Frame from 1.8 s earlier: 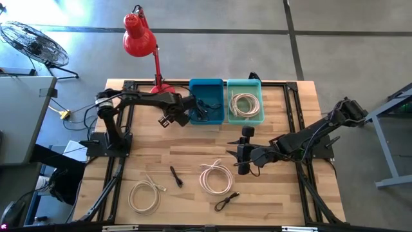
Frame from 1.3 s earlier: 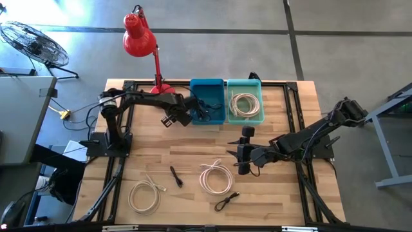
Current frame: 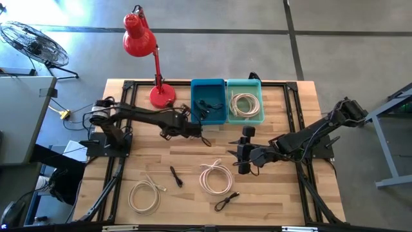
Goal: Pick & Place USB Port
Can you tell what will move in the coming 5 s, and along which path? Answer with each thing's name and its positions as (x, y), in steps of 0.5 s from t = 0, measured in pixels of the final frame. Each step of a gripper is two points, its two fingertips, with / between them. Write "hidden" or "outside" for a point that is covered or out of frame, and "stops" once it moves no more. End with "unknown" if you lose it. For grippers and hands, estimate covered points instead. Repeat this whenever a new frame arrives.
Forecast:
robot's left gripper: (177, 117)/(177, 117) (208, 114)/(208, 114) (211, 111)/(211, 111) (211, 116)/(211, 116) (207, 111)/(206, 114) (205, 110)/(203, 116) (197, 118)/(195, 124) (196, 147)/(192, 153) (186, 176)/(181, 182) (181, 172)/(177, 178) (176, 170)/(172, 176)

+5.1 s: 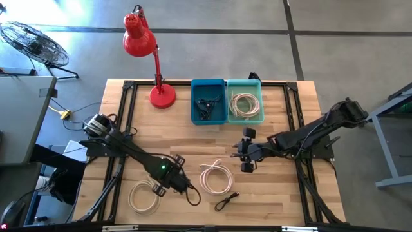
robot's left gripper: (175, 173)/(171, 178) (177, 174)/(173, 180) (180, 177)/(176, 182) (180, 177)/(178, 180) (186, 168)/(186, 169) (199, 140)/(199, 140) (205, 99)/(204, 101) (209, 100)/(207, 107) (204, 140)/(200, 147) (209, 163)/(205, 171) (209, 165)/(207, 172)
robot's right gripper: (232, 153)/(233, 147) (232, 158)/(232, 152) (231, 159)/(231, 153) (232, 166)/(231, 160) (234, 174)/(232, 168) (233, 173)/(232, 167) (234, 173)/(232, 167) (234, 172)/(233, 165) (235, 171)/(233, 165) (234, 166)/(233, 160) (234, 160)/(234, 154)

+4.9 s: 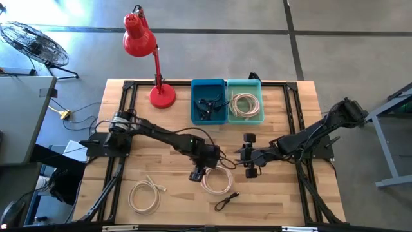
coiled white cable: (216, 179) (222, 180) (223, 179) (222, 178) (221, 176) (219, 179) (222, 180) (230, 165) (233, 155) stops
robot's left gripper: (207, 166)/(205, 173) (213, 169)/(211, 176) (213, 168)/(211, 175) (215, 169)/(216, 176) (213, 166)/(216, 172) (211, 166)/(211, 167) (221, 171)/(221, 171) (231, 152)/(230, 152) (229, 141)/(229, 142) stops
robot's right gripper: (234, 160)/(234, 154) (234, 160)/(234, 154) (234, 160)/(234, 154) (234, 160)/(234, 154) (235, 164)/(235, 158) (237, 168)/(236, 162) (237, 165)/(236, 159) (245, 174)/(245, 167) (253, 167)/(255, 161) (251, 169)/(252, 162) (250, 165)/(251, 158)

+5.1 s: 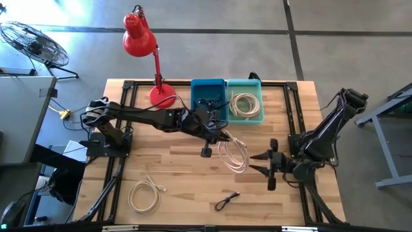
coiled white cable: (233, 153) (233, 153) (233, 153) (232, 152) (234, 150) (237, 146) (241, 127) (248, 103) (244, 101) stops
robot's left gripper: (229, 140)/(229, 140) (229, 139)/(229, 140) (229, 139)/(229, 140) (229, 139)/(229, 140) (231, 141)/(231, 143) (229, 161)/(227, 163) (221, 174)/(219, 176) (220, 164)/(219, 166) (218, 156)/(217, 158) (215, 156)/(214, 158) (214, 156)/(214, 158)
robot's right gripper: (249, 166)/(250, 159) (248, 169)/(248, 159) (245, 167)/(246, 154) (239, 162)/(240, 152) (238, 156)/(238, 155) (238, 152)/(238, 152) (244, 129)/(244, 128) (252, 104)/(252, 104) (251, 104)/(251, 104) (247, 107)/(248, 106) (246, 109)/(247, 105)

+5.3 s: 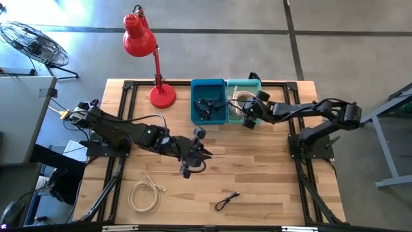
robot's left gripper: (213, 154)/(212, 156) (199, 139)/(198, 141) (193, 140)/(193, 142) (186, 142)/(185, 144) (187, 147)/(187, 149) (188, 144)/(188, 146) (188, 147)/(188, 149) (189, 146)/(188, 148) (191, 161)/(191, 163) (190, 172)/(189, 175) (194, 181)/(193, 183)
robot's right gripper: (247, 109)/(250, 103) (251, 104)/(255, 99) (247, 104)/(250, 98) (245, 163)/(243, 157) (238, 189)/(234, 183) (235, 194)/(231, 189) (234, 200)/(230, 195) (232, 201)/(228, 196) (234, 208)/(230, 203) (231, 205)/(228, 199) (226, 200)/(223, 194)

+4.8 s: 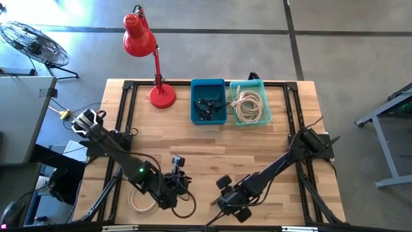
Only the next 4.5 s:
looped black USB cable: (223, 198) (224, 199) (224, 200) (223, 200) (221, 198) (224, 210) (230, 222) (234, 228) (230, 226) (228, 224)
robot's left gripper: (191, 178)/(191, 180) (195, 182)/(195, 185) (195, 184)/(194, 187) (194, 186)/(194, 188) (195, 179)/(195, 181) (201, 190)/(200, 192) (212, 209)/(211, 211) (223, 207)/(217, 217) (225, 214)/(219, 225) (227, 217)/(221, 228)
robot's right gripper: (228, 206)/(225, 201) (225, 197)/(222, 192) (226, 199)/(223, 194) (223, 196)/(223, 196) (220, 191)/(220, 191) (224, 204)/(224, 203) (235, 225)/(235, 224) (236, 225)/(235, 224) (229, 219)/(229, 218) (227, 216)/(226, 215)

